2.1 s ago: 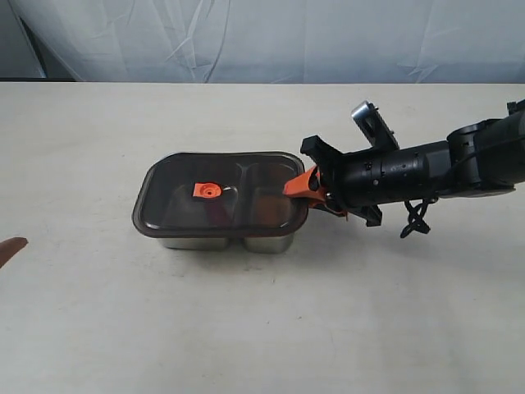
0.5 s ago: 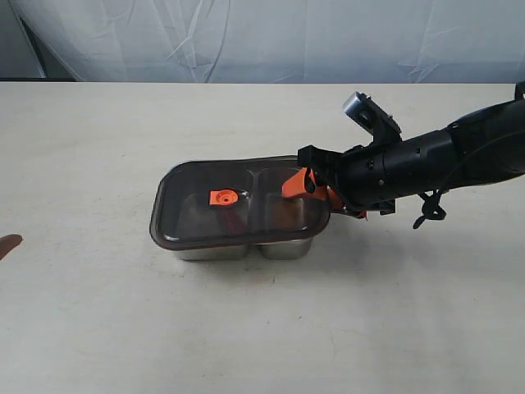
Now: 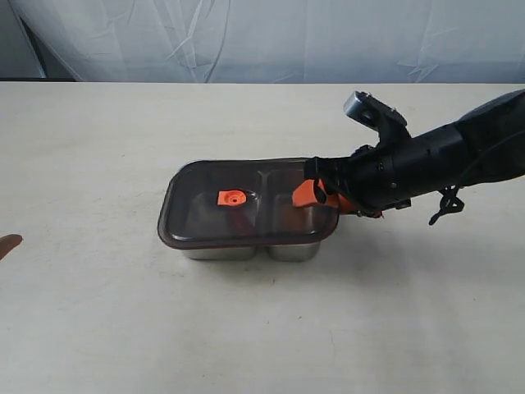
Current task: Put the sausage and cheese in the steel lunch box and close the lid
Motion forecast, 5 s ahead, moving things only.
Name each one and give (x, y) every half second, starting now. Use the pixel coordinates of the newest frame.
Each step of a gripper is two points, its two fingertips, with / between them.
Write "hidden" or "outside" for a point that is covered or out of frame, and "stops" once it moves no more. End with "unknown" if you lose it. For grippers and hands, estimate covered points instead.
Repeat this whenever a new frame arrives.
robot's left gripper: outside/(22, 238) outside/(22, 238) outside/(18, 232) (79, 189)/(79, 190) (185, 223)/(185, 223) (195, 250)/(196, 250) (204, 250)/(204, 251) (199, 261)/(199, 261) (203, 248)/(203, 249) (196, 222)/(196, 222) (189, 206)/(189, 206)
robot's right gripper: (294, 201)/(323, 209) (302, 203)/(333, 207) (329, 221)/(363, 220) (351, 171)/(360, 170) (315, 204)/(315, 204) (299, 203)/(300, 203) (297, 208)/(297, 208) (301, 193)/(302, 193) (310, 199)/(310, 199) (311, 195)/(312, 195) (295, 207)/(295, 207)

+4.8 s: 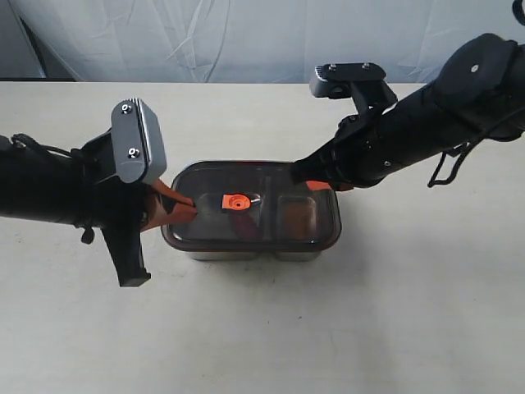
robot's left gripper: (195, 213)/(195, 213) (170, 181)/(170, 182) (162, 160)/(162, 160) (164, 162)/(164, 162) (177, 175)/(177, 175) (193, 222)/(193, 223) (200, 245)/(200, 245) (199, 226)/(199, 226) (155, 168)/(156, 169) (160, 194)/(160, 194) (173, 208)/(173, 209)
robot's right gripper: (309, 181)/(310, 181) (255, 256)/(255, 256) (252, 272)/(252, 272) (251, 266)/(252, 266) (248, 276)/(249, 276) (280, 220)/(280, 220) (278, 224)/(278, 224) (277, 220)/(277, 220) (279, 210)/(279, 210) (279, 205)/(279, 205) (279, 213)/(279, 213)

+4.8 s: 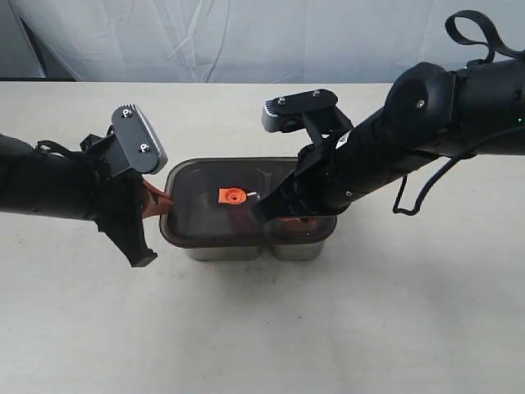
robot's left gripper: (171, 206)/(171, 206) (177, 207)/(177, 207) (151, 167)/(151, 168) (155, 209)/(155, 210) (165, 208)/(165, 208) (164, 208)/(164, 209) (188, 195)/(188, 195) (200, 215)/(200, 215) (200, 208)/(200, 209) (206, 195)/(206, 195) (214, 203)/(214, 204)
robot's right gripper: (279, 211)/(279, 211) (279, 213)/(279, 213) (279, 208)/(280, 208) (308, 190)/(308, 189) (308, 189)/(308, 189) (308, 190)/(308, 190) (306, 202)/(306, 202) (303, 210)/(303, 210) (301, 208)/(301, 208) (305, 192)/(305, 192) (367, 196)/(367, 196)

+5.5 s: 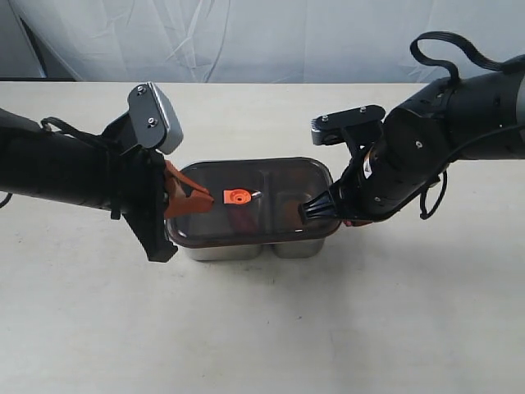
robot's left gripper: (212, 202)/(212, 203) (212, 202)/(212, 203) (212, 202)/(212, 203) (197, 201)/(197, 201) (202, 217)/(202, 217) (202, 217)/(202, 217) (200, 204)/(201, 204) (209, 201)/(209, 202) (212, 229)/(212, 229) (213, 226)/(213, 226) (205, 204)/(205, 205)
robot's right gripper: (347, 217)/(347, 217) (342, 217)/(342, 217) (341, 224)/(341, 224) (347, 207)/(348, 207) (324, 205)/(324, 205) (317, 205)/(318, 205) (315, 198)/(315, 198) (314, 211)/(314, 211) (312, 213)/(313, 213) (309, 204)/(309, 204) (349, 190)/(349, 190)

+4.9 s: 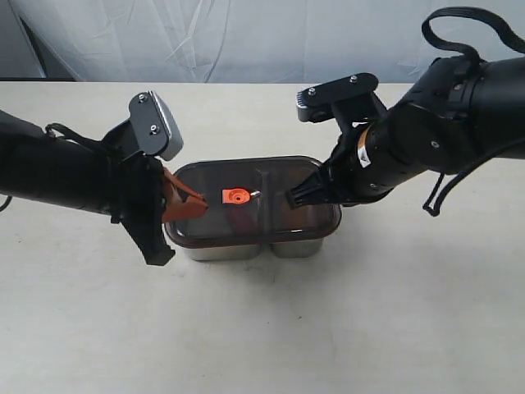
robot's left gripper: (206, 209)/(206, 209) (204, 203)/(204, 203) (204, 203)/(204, 203) (204, 203)/(204, 203) (203, 201)/(203, 202) (201, 199)/(201, 200) (199, 192)/(199, 192) (199, 192)/(199, 192) (199, 192)/(199, 192) (199, 192)/(199, 192) (189, 187)/(189, 188)
robot's right gripper: (333, 190)/(333, 190) (351, 207)/(351, 207) (340, 218)/(341, 218) (342, 218)/(342, 218) (345, 224)/(345, 224) (353, 209)/(353, 209) (340, 200)/(340, 200) (341, 209)/(341, 209) (340, 219)/(341, 219) (337, 227)/(338, 226) (361, 232)/(361, 232)

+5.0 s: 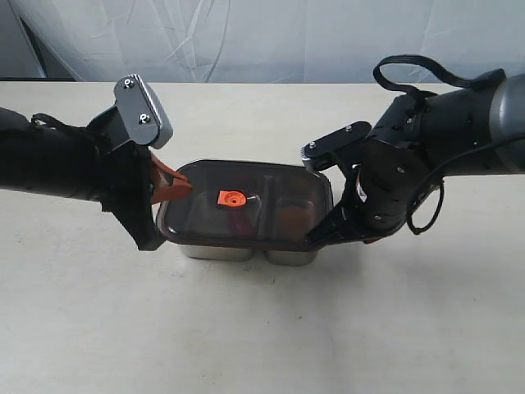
robot's left gripper: (189, 187)/(189, 188) (187, 180)/(188, 181) (204, 217)/(204, 218) (199, 216)/(200, 217) (200, 191)/(200, 191) (199, 219)/(199, 219) (197, 237)/(197, 237) (198, 236)/(198, 236) (197, 224)/(198, 225) (197, 224)/(198, 225) (184, 186)/(185, 186)
robot's right gripper: (361, 232)/(361, 232) (323, 166)/(323, 166) (296, 210)/(296, 210) (295, 210)/(296, 209) (300, 202)/(300, 202) (296, 226)/(296, 226) (297, 238)/(297, 238) (297, 235)/(297, 235) (294, 225)/(294, 225) (285, 209)/(285, 208) (296, 174)/(296, 174)

